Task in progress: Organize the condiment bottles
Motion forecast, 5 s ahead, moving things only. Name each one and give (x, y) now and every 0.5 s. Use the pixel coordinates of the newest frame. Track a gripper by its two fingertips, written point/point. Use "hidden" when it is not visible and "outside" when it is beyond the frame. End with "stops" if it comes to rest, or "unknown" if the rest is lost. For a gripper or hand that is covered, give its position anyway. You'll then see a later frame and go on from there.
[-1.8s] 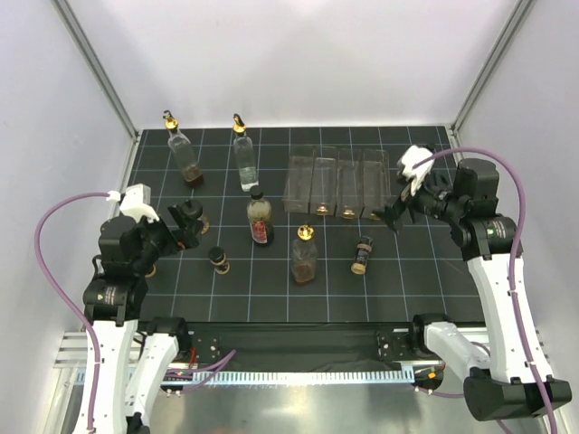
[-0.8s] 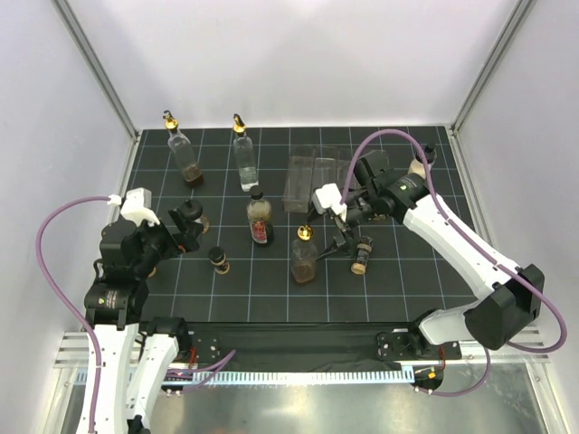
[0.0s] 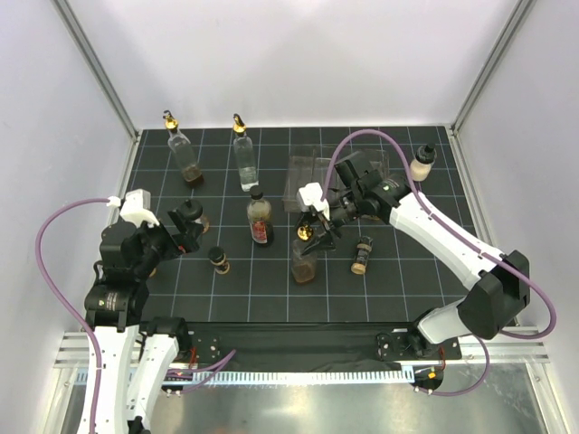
gold-spout bottle with brown sauce: (304, 257) (304, 255) (321, 215) (353, 170) (376, 155) (382, 149) (380, 149) (378, 149) (380, 147) stops
robot's left gripper: (171, 233)/(202, 225) (169, 233)/(200, 225) (167, 231)/(199, 224) (167, 231)/(199, 224) (167, 231)/(199, 224) (166, 231)/(198, 224) (167, 230)/(199, 222) (168, 228)/(200, 220) (170, 225)/(201, 217) (175, 210)/(205, 201) (189, 187)/(216, 177)
robot's right gripper: (301, 253)/(293, 232) (301, 246)/(297, 233) (312, 211)/(311, 198) (354, 148)/(359, 136) (376, 133)/(382, 122) (383, 127)/(388, 117) (378, 130)/(382, 121) (377, 131)/(381, 121) (376, 132)/(380, 122) (380, 135)/(396, 109) (391, 137)/(414, 111)

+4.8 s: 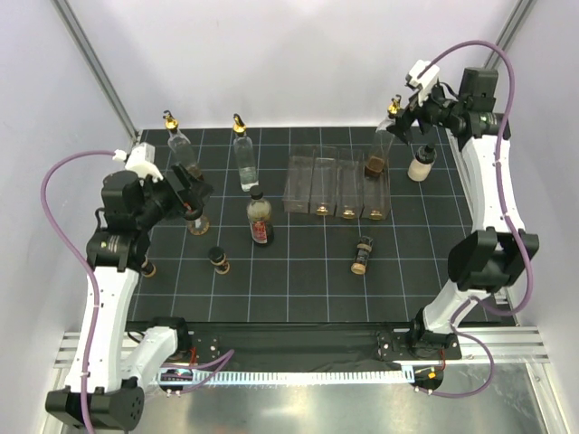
robot's left gripper: (183, 196)/(211, 187) (199, 178)/(226, 168) (211, 178)/(239, 173) (220, 176)/(249, 173) (225, 170)/(255, 168) (231, 162)/(260, 160) (229, 137)/(255, 136) (236, 132)/(253, 132) (239, 132)/(249, 133) (237, 121)/(247, 122) (247, 117)/(257, 118)
robot's right gripper: (388, 128)/(409, 101) (391, 150)/(416, 123) (376, 207)/(394, 181) (367, 231)/(382, 210) (366, 234)/(382, 211) stops

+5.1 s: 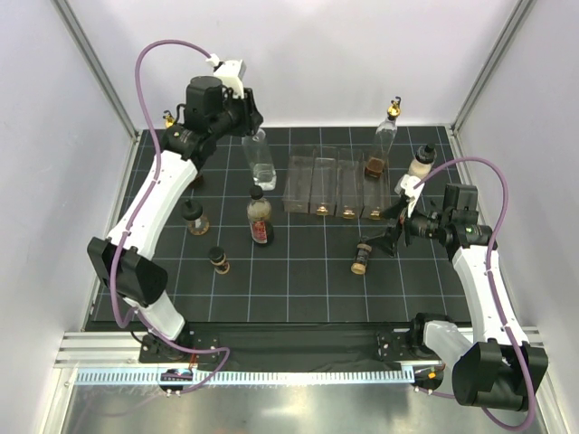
gold-spout bottle with clear liquid: (256, 152) (275, 162) (296, 176) (307, 192) (307, 205) (309, 211) (309, 213) (313, 216) (332, 213) (372, 182) (386, 163)
robot's left gripper: (252, 117)/(262, 118) (275, 125)/(285, 128) (297, 138)/(306, 142) (316, 154)/(323, 160) (321, 167)/(325, 174) (322, 170)/(327, 177) (322, 170)/(327, 178) (305, 149)/(322, 175) (248, 121)/(282, 143) (188, 166)/(228, 180) (167, 178)/(208, 188)
robot's right gripper: (366, 240)/(379, 215) (369, 224)/(379, 194) (357, 223)/(360, 188) (337, 222)/(333, 186) (327, 222)/(320, 187) (307, 225)/(297, 196) (303, 219)/(296, 200) (306, 221)/(301, 203) (328, 217)/(329, 199) (368, 180)/(380, 166) (378, 157)/(394, 149)

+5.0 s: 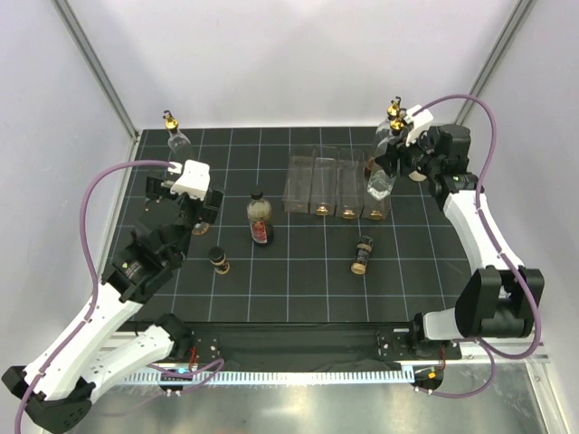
robot's left gripper: (167, 178)/(208, 188) (165, 180)/(206, 188) (163, 183)/(205, 189) (161, 186)/(203, 191) (166, 190)/(207, 194) (172, 194)/(212, 198) (176, 190)/(213, 188) (168, 189)/(201, 180) (168, 190)/(199, 180) (176, 190)/(205, 180) (183, 174)/(211, 168)
robot's right gripper: (378, 158)/(394, 149) (376, 153)/(393, 147) (368, 158)/(386, 154) (372, 153)/(391, 151) (369, 152)/(397, 149) (383, 140)/(417, 138) (391, 158)/(428, 150) (378, 202)/(408, 181) (357, 233)/(373, 206) (354, 241)/(368, 215) (355, 240)/(369, 214)

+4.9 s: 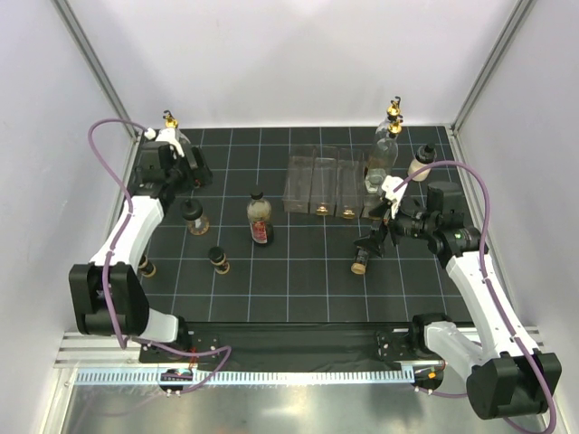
gold-spout bottle with dark sauce: (184, 155) (184, 155) (184, 155) (184, 154) (185, 153) (189, 150) (199, 148) (214, 152) (239, 161) (264, 169) (287, 174)
robot's left gripper: (182, 181)/(210, 174) (168, 148)/(197, 142) (165, 136)/(190, 130) (168, 134)/(187, 131) (174, 130)/(185, 129) (175, 123)/(185, 122) (184, 121)/(195, 121) (206, 120)/(216, 120) (232, 130)/(242, 131) (262, 136)/(272, 139) (287, 140)/(297, 144)
robot's right gripper: (355, 240)/(369, 214) (355, 240)/(369, 214) (355, 240)/(369, 213) (355, 240)/(369, 213) (357, 239)/(371, 213) (357, 239)/(372, 212) (356, 244)/(368, 216) (350, 238)/(355, 206) (336, 228)/(337, 194) (327, 212)/(328, 178) (303, 185)/(311, 155)

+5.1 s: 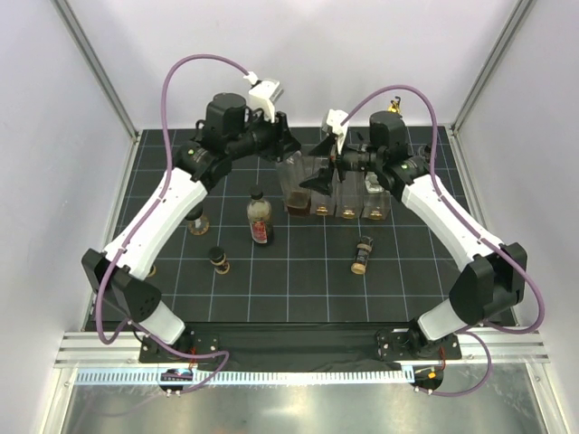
gold-spout bottle with dark sauce: (291, 175) (303, 177) (303, 177) (312, 188) (320, 199) (350, 192) (378, 185) (390, 182) (388, 181) (388, 175) (387, 170)
robot's left gripper: (291, 141)/(300, 145) (303, 146)/(312, 150) (304, 145)/(313, 149) (291, 138)/(317, 146) (264, 120)/(297, 132) (207, 138)/(247, 150) (168, 155)/(208, 160) (167, 173)/(205, 174) (170, 173)/(207, 173) (176, 172)/(212, 171) (179, 171)/(214, 170)
robot's right gripper: (300, 184)/(308, 154) (290, 184)/(300, 158) (290, 182)/(296, 167) (295, 193)/(301, 178) (307, 204)/(312, 189) (340, 191)/(349, 175) (364, 185)/(377, 172) (377, 179)/(392, 170) (377, 178)/(392, 170) (377, 174)/(393, 166) (378, 164)/(394, 157)

